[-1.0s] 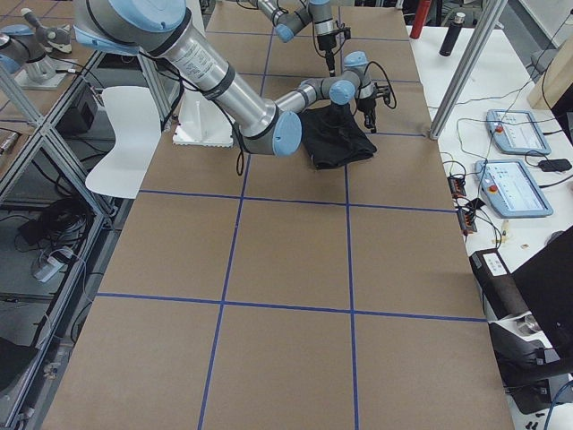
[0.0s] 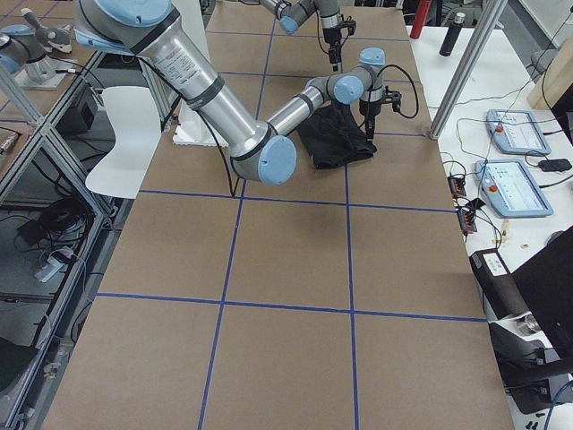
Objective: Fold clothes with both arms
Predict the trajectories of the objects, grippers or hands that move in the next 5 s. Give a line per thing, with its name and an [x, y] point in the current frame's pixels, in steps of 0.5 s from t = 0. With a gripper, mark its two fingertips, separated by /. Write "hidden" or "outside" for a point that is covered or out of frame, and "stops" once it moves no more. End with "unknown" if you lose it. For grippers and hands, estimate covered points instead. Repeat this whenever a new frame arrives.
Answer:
robot's left gripper: [337, 67]/[335, 74] [348, 40]/[342, 50] [343, 17]/[337, 25] [335, 7]/[331, 14] [328, 1]/[325, 8] outside/[324, 7] [324, 0]/[321, 8] outside/[314, 4] outside stops
robot's right gripper: [370, 133]/[370, 140] [354, 160]/[358, 178] [340, 208]/[348, 230] [308, 262]/[314, 292] [289, 278]/[291, 309] [289, 278]/[291, 309] [289, 277]/[291, 309] [289, 277]/[291, 308] [290, 275]/[292, 307] stops

